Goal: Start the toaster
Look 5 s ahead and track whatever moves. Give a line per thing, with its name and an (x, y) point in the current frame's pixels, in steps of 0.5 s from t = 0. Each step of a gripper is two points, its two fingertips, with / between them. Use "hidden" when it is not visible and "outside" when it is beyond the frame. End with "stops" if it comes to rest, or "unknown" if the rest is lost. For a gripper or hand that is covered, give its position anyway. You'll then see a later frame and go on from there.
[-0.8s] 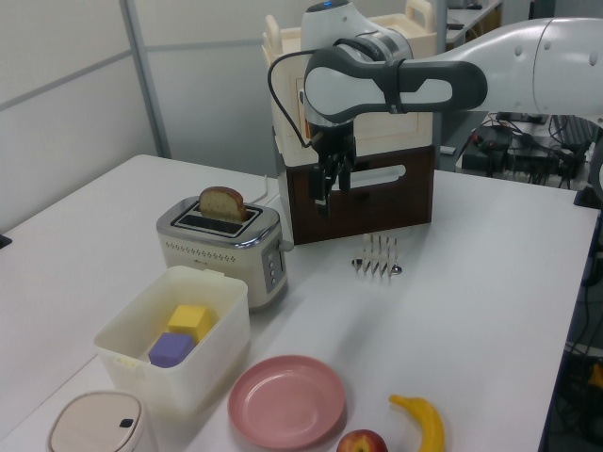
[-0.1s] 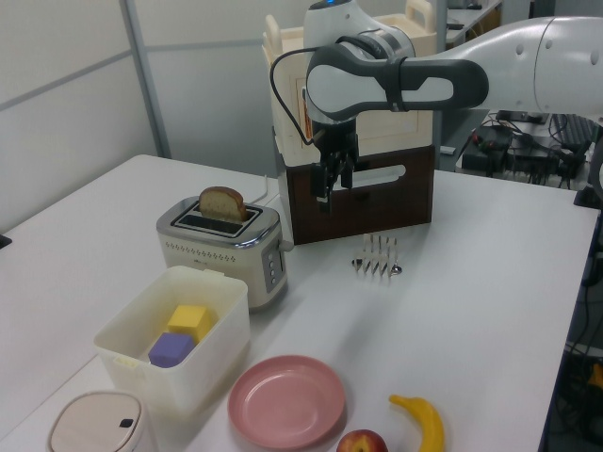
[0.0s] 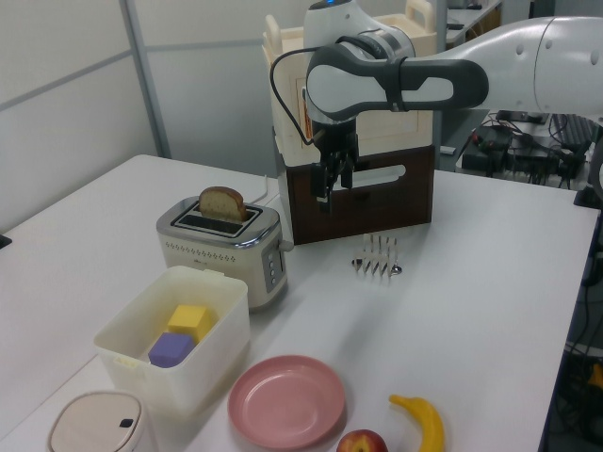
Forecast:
gripper: (346, 188)/(326, 210) (343, 185)/(323, 208) (315, 177)/(293, 196) (291, 180)/(267, 196) (282, 190)/(272, 197) (290, 205)/(289, 205) (295, 224)/(295, 224) (296, 239)/(296, 240) (294, 244)/(294, 244) (292, 244)/(291, 244) (292, 249)/(292, 250)

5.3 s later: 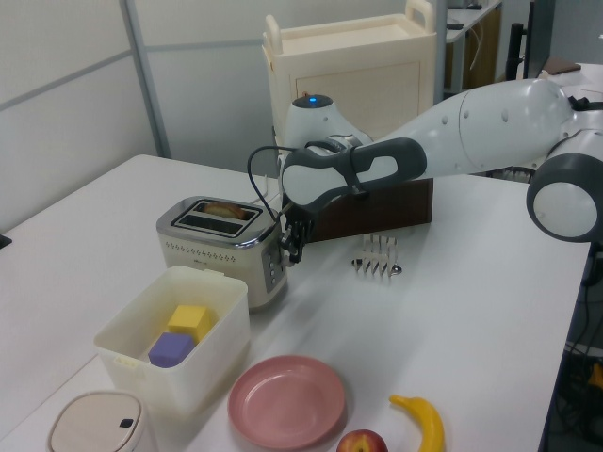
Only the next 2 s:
slice of bread: (226, 225) (226, 229) (226, 229) (223, 210) (222, 209)
toaster lever: (288, 261) (289, 268) (288, 268) (287, 246) (286, 245)
gripper: (295, 260)/(295, 260) (296, 267)/(296, 267) (295, 266)/(295, 266) (288, 233)/(287, 234) (306, 203)/(296, 212)

